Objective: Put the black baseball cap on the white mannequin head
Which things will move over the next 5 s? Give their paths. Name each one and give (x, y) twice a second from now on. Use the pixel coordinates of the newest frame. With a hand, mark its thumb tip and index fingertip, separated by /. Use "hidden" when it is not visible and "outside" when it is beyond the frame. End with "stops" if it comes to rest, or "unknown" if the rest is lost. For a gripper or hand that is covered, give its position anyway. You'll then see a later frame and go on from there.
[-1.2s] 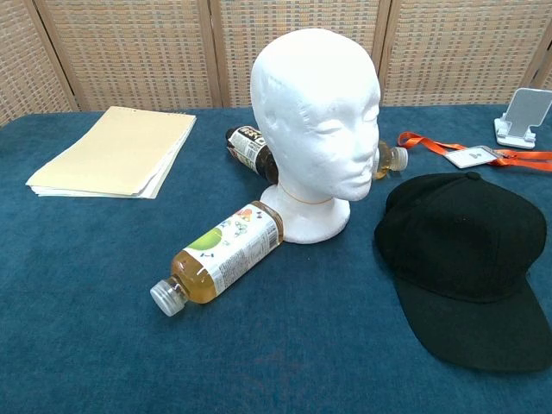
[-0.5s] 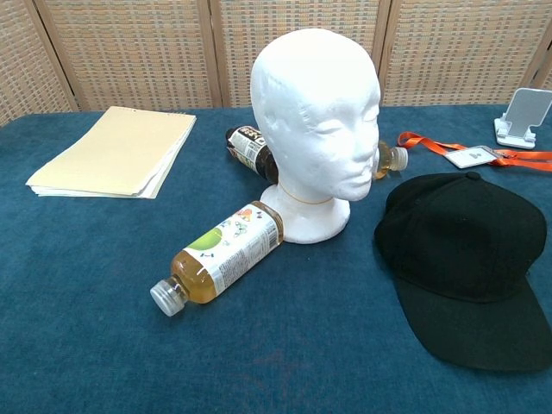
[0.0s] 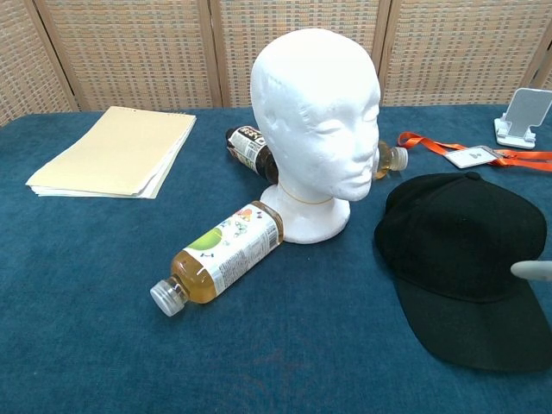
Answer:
black baseball cap: (467, 267) (467, 267) (467, 267) (453, 248) (446, 206) (445, 180) (442, 163) (455, 130) (489, 60) (482, 1) (370, 0)
right robot hand: (550, 362)/(511, 269) (550, 384)/(446, 302) (517, 380)/(415, 299) (487, 351)/(408, 287) (490, 285)/(432, 238) (499, 246)/(459, 208) (497, 210)/(470, 187) (516, 142)/(500, 120) (547, 78)/(536, 43) outside outside

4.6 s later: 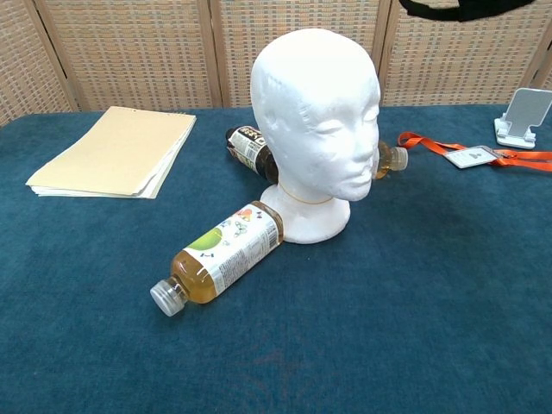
black baseball cap: (470, 0) (345, 0) (302, 0) (310, 9) (328, 34) (330, 55) (333, 72) (337, 75) (336, 69) stops
dark brown drink bottle: (256, 154) (256, 154) (256, 154) (256, 154) (256, 154) (256, 154) (257, 154) (257, 154) (257, 155) (254, 157) (238, 165)
right robot hand: outside outside (367, 0)/(341, 0) (352, 19)/(332, 0) (382, 57)/(357, 40) (389, 87)/(362, 72) (396, 113)/(368, 99) (407, 114)/(381, 100) (436, 105)/(373, 58) (483, 104)/(386, 0) outside

